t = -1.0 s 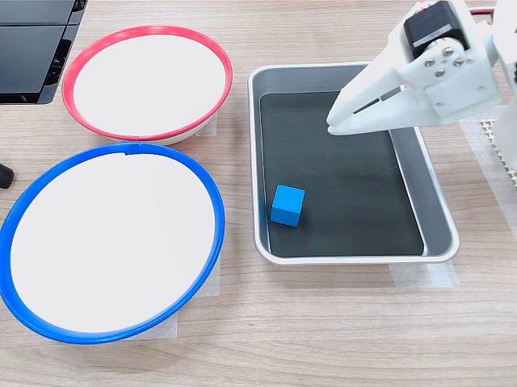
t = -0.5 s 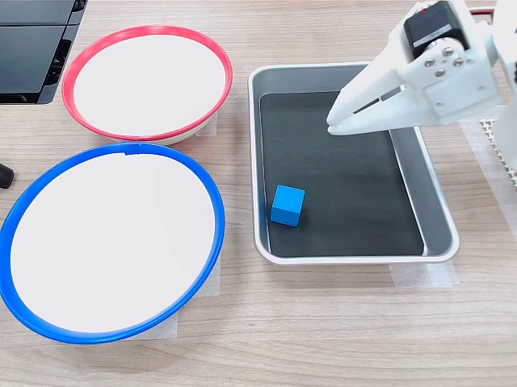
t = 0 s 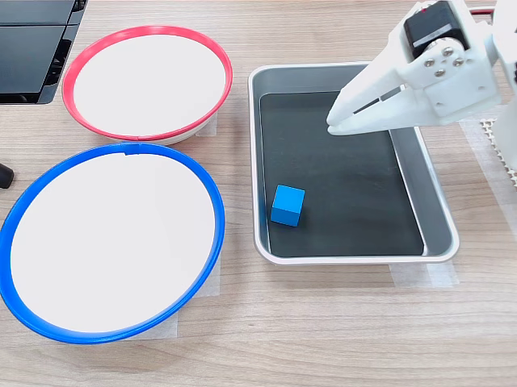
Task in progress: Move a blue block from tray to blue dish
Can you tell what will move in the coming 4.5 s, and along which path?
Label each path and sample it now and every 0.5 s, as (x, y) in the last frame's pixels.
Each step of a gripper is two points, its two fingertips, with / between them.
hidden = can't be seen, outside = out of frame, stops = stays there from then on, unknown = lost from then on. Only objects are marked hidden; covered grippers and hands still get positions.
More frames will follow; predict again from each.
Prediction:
blue block: (288, 206) (288, 206) (288, 206) (253, 190) (195, 165) (138, 139) (100, 218) (118, 259) (139, 259) (139, 259)
white robot gripper: (328, 122)/(330, 131) (334, 139)/(334, 148) (288, 168)/(296, 164) (234, 173)/(251, 163) (175, 163)/(200, 151) (115, 153)/(149, 138) (34, 206)/(117, 167) (95, 119)/(143, 106) (254, 84)/(258, 94) (323, 109)/(324, 118)

